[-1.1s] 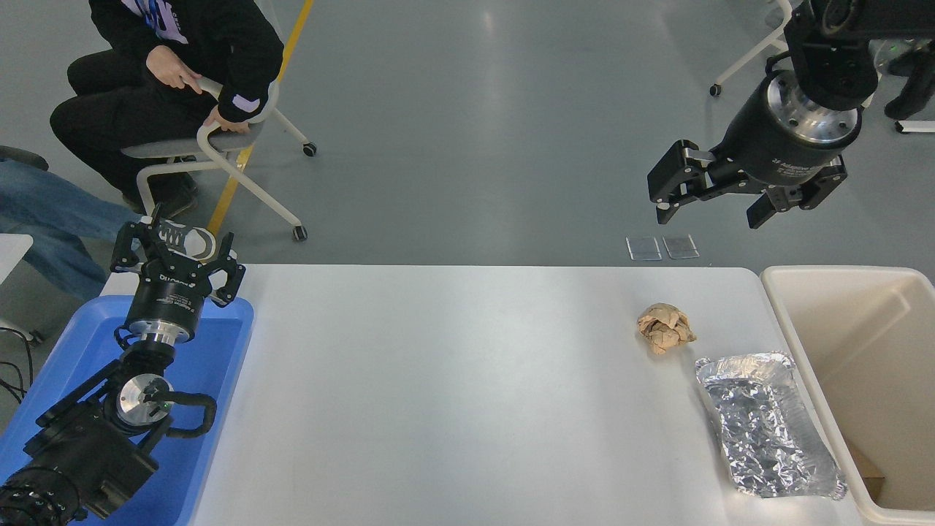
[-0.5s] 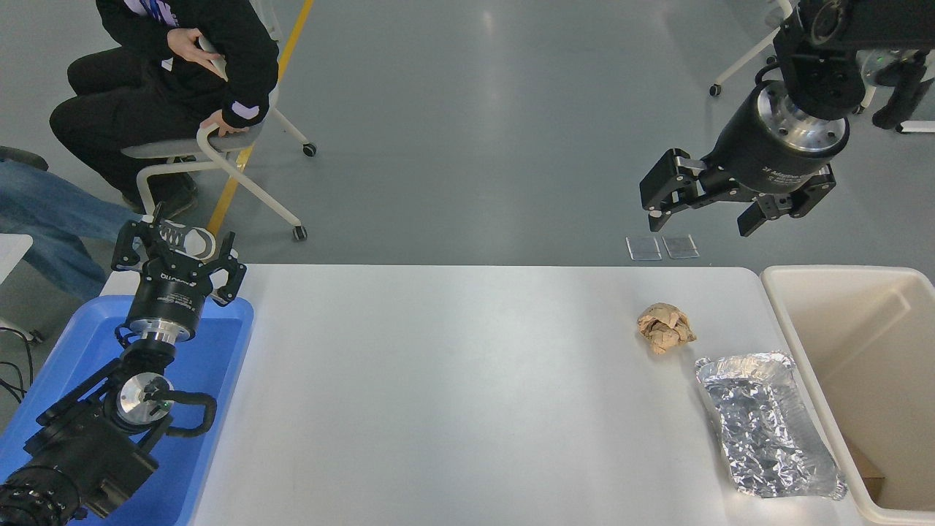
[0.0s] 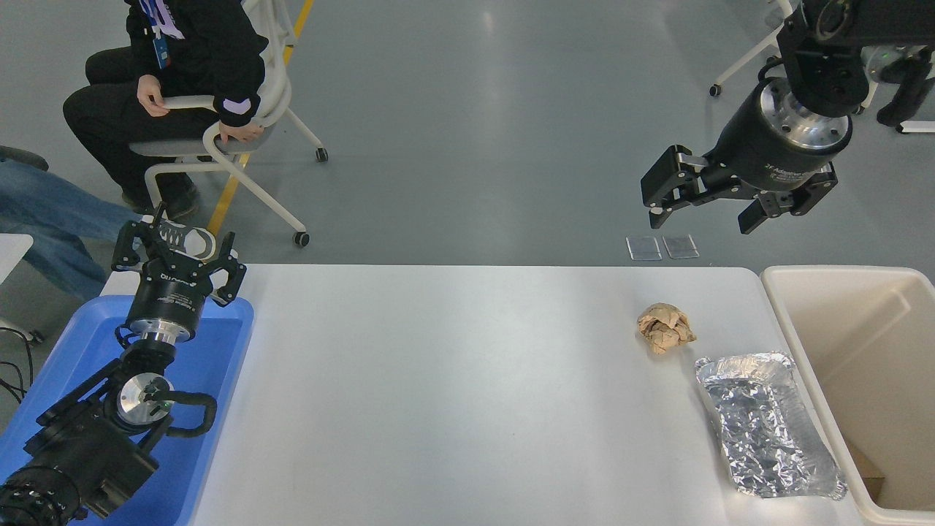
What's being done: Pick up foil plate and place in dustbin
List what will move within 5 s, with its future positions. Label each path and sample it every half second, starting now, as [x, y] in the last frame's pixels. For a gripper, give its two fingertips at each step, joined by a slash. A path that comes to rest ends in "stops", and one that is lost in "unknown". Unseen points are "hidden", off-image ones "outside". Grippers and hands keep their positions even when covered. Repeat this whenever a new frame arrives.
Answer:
aluminium foil plate: [765, 425] [765, 425] [765, 425] [765, 425] [765, 425] [765, 425] [765, 425] [764, 426] [757, 423] [762, 405] [774, 369]
robot's right gripper: [660, 218]/[743, 224] [642, 218]/[722, 232] [687, 263]/[769, 266] [788, 371]/[868, 372] [817, 396]/[888, 397] [783, 412]/[846, 413] [782, 411]/[841, 416] [790, 420]/[830, 427] [796, 434]/[796, 434] [801, 428]/[801, 428] [823, 390]/[823, 390]

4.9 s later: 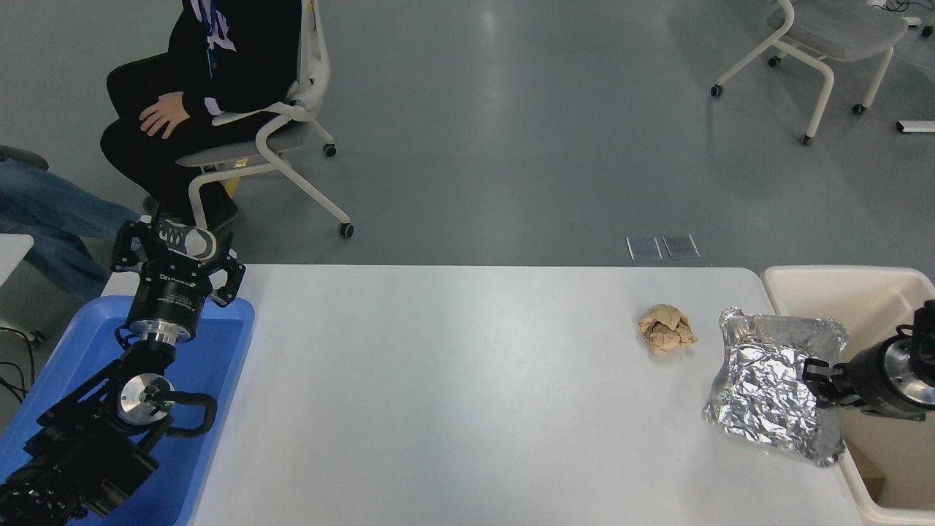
aluminium foil plate: [777, 384] [763, 321] [780, 220] [851, 195] [900, 219] [913, 288] [918, 341] [899, 390] [857, 427] [847, 434] [847, 434]
robot's right gripper: [826, 396]/[826, 396] [813, 321]/[813, 321] [825, 235]/[825, 235] [933, 207]/[933, 207] outside outside outside outside outside [934, 300]/outside [819, 258]/[901, 279]

